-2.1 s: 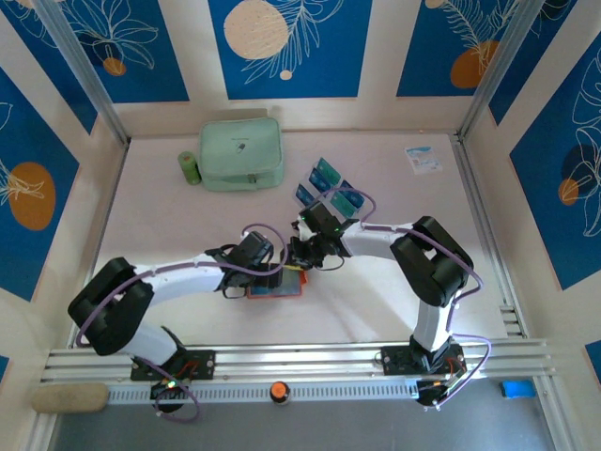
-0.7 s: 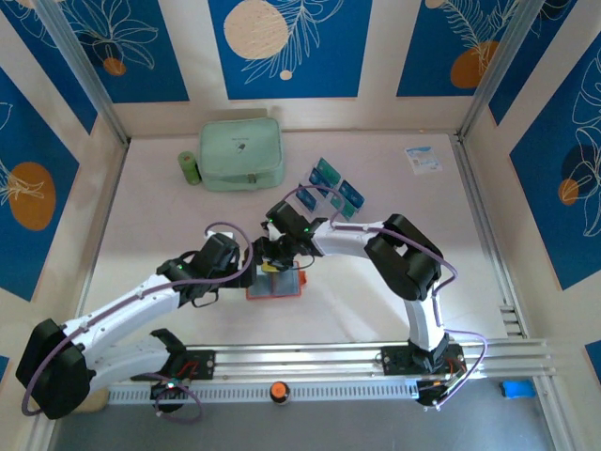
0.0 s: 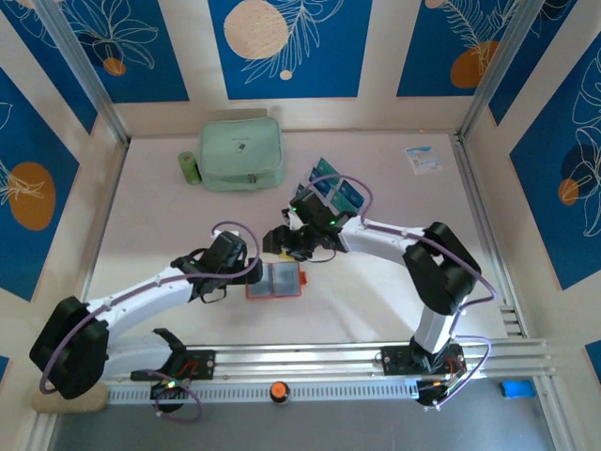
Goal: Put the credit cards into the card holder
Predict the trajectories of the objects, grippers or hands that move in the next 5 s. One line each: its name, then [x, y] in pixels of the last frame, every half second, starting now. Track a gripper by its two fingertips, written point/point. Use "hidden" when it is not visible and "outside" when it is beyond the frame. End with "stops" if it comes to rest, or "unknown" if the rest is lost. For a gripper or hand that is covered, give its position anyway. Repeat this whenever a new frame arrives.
red card holder with clear sleeves: [275, 281] [275, 281] [280, 279] [288, 276] stops
green credit card: [328, 173] [328, 173] [328, 173] [328, 173] [328, 173] hidden hidden hidden hidden hidden [302, 260]
robot's left gripper: [222, 269]/[254, 267] [226, 270]/[257, 269] [229, 268]/[260, 266] [230, 268]/[262, 267] [231, 267]/[263, 266] [231, 267]/[263, 266] [233, 267]/[265, 265] [233, 267]/[265, 265] [233, 267]/[265, 265] [236, 262]/[268, 263] [236, 265]/[268, 269]
robot's right gripper: [265, 250]/[280, 254] [293, 264]/[311, 262] [309, 273]/[311, 273] [320, 267]/[333, 266] [315, 194]/[329, 193] [307, 194]/[318, 189] [312, 192]/[317, 190] [313, 189]/[313, 189] [306, 177]/[306, 177] [318, 204]/[319, 204] [309, 262]/[310, 262]

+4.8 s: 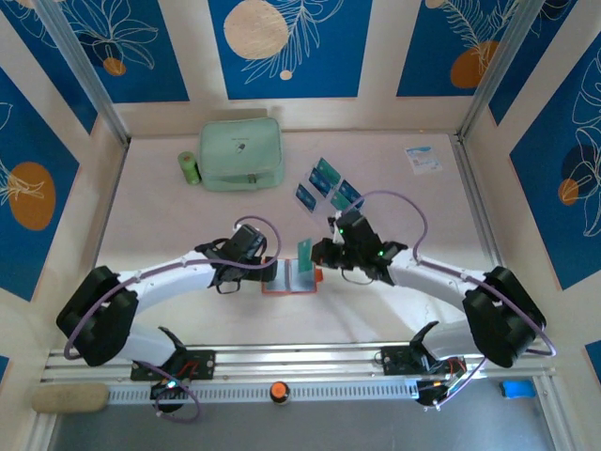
green credit card: [305, 256] [298, 266] [296, 265] [295, 266] [294, 268] [293, 267] [292, 266] [292, 264] [292, 265] stops
robot's right gripper: [313, 253]/[314, 253] [306, 264]/[306, 264] [304, 264]/[304, 264] [303, 264]/[303, 264] [302, 266]/[303, 266] [302, 265]/[302, 265] [302, 264]/[302, 264] [301, 262]/[301, 262] [300, 263]/[300, 263] [299, 264]/[300, 264] [298, 270]/[299, 270]

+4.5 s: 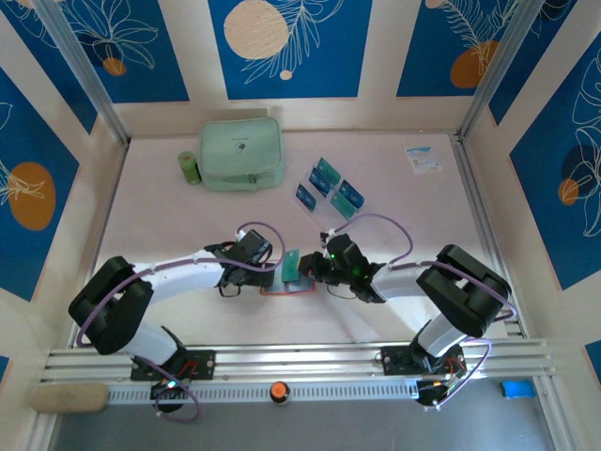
green credit card: [291, 266] [291, 269] [291, 273] [291, 276] [288, 276] [284, 276] [280, 277] [277, 277] stops
robot's left gripper: [233, 270]/[265, 275] [233, 270]/[265, 275] [233, 270]/[265, 275] [233, 270]/[265, 275] [233, 270]/[265, 274] [233, 270]/[265, 274] [228, 269]/[261, 271] [223, 277]/[256, 279] [223, 278]/[256, 280] [217, 273]/[251, 273] [217, 276]/[250, 276]
robot's right gripper: [299, 264]/[300, 264] [298, 270]/[299, 270] [301, 274]/[301, 274] [300, 275]/[300, 275] [298, 276]/[298, 276] [289, 274]/[293, 276] [291, 261]/[295, 262] [287, 272]/[288, 272] [279, 276]/[279, 276] [281, 267]/[281, 267] [285, 276]/[286, 276]

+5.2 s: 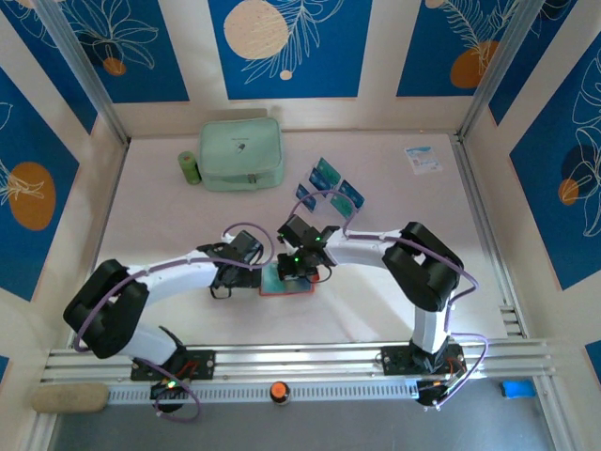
robot's left gripper: [218, 275]/[251, 276] [218, 275]/[251, 276] [211, 267]/[245, 266] [215, 265]/[249, 265] [228, 259]/[261, 259] [242, 262]/[275, 263] [251, 266]/[283, 269] [251, 267]/[283, 270] stops
robot's right gripper: [284, 277]/[284, 277] [282, 277]/[282, 277] [284, 269]/[285, 269] [294, 265]/[294, 265] [306, 259]/[306, 259] [312, 262]/[313, 262] [307, 261]/[307, 261] [304, 262]/[305, 262] [298, 265]/[298, 265] [295, 266]/[296, 266] [300, 260]/[301, 260]

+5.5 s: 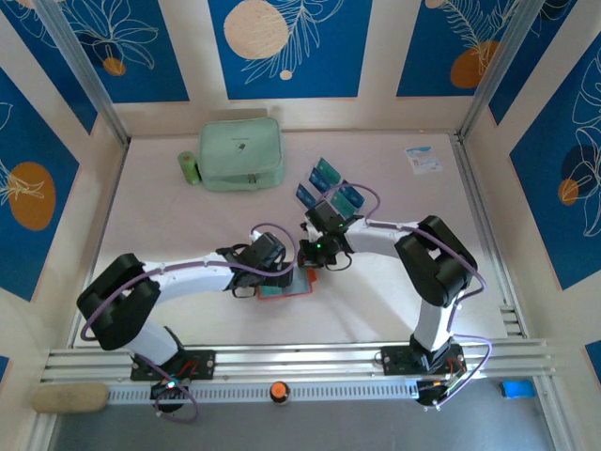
red card holder with clear sleeves: [285, 280] [285, 280] [282, 279] [280, 280] [279, 281] [276, 282] [273, 283] stops
green credit card: [270, 281] [270, 281] [267, 280] [265, 280] [264, 280] [261, 282] [257, 284] [255, 286] stops
robot's left gripper: [253, 270]/[285, 274] [253, 271]/[285, 274] [251, 274]/[280, 277] [251, 274]/[280, 277] [251, 274]/[280, 277] [250, 274]/[279, 276] [241, 264]/[274, 266] [232, 259]/[265, 259] [213, 263]/[247, 262] [207, 263]/[242, 262] [207, 261]/[242, 260]
robot's right gripper: [301, 265]/[302, 265] [295, 266]/[295, 266] [295, 264]/[297, 264] [293, 265]/[299, 266] [289, 267]/[294, 268] [286, 265]/[291, 267] [282, 264]/[286, 266] [271, 263]/[275, 264] [252, 266]/[264, 270] [247, 268]/[261, 272] [247, 265]/[261, 270]

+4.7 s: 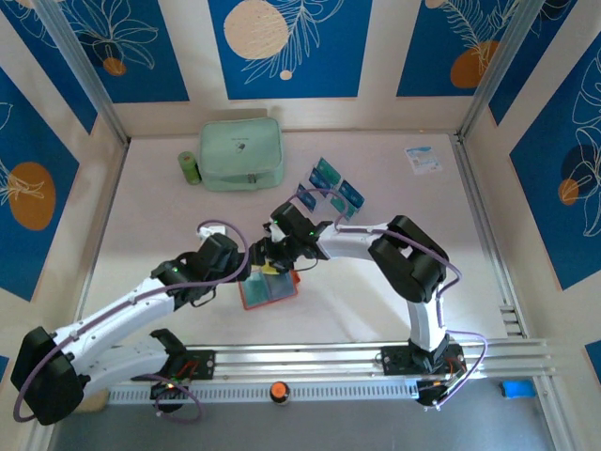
red card holder with clear sleeves: [269, 285] [269, 285] [269, 285] [269, 285] [269, 285] [269, 285] [269, 285] [269, 285] [279, 282] [296, 277] [303, 276]
green credit card: [254, 288] [254, 288] [254, 288] [254, 288] [254, 288] [254, 288] [254, 288] [254, 288] [264, 285] [281, 278] [288, 277]
robot's left gripper: [207, 261]/[242, 260] [206, 263]/[241, 262] [203, 265]/[238, 264] [199, 257]/[234, 253] [190, 243]/[226, 236] [190, 243]/[226, 236] [193, 242]/[229, 235] [202, 242]/[237, 235] [211, 244]/[246, 239] [222, 249]/[256, 245] [231, 255]/[264, 253]
robot's right gripper: [247, 265]/[261, 270] [246, 267]/[260, 272] [243, 270]/[259, 275] [236, 275]/[250, 279] [234, 282]/[248, 286] [237, 282]/[250, 286] [262, 250]/[275, 253] [292, 268]/[309, 266] [309, 269]/[310, 269] [338, 271]/[338, 271] [339, 228]/[350, 229]

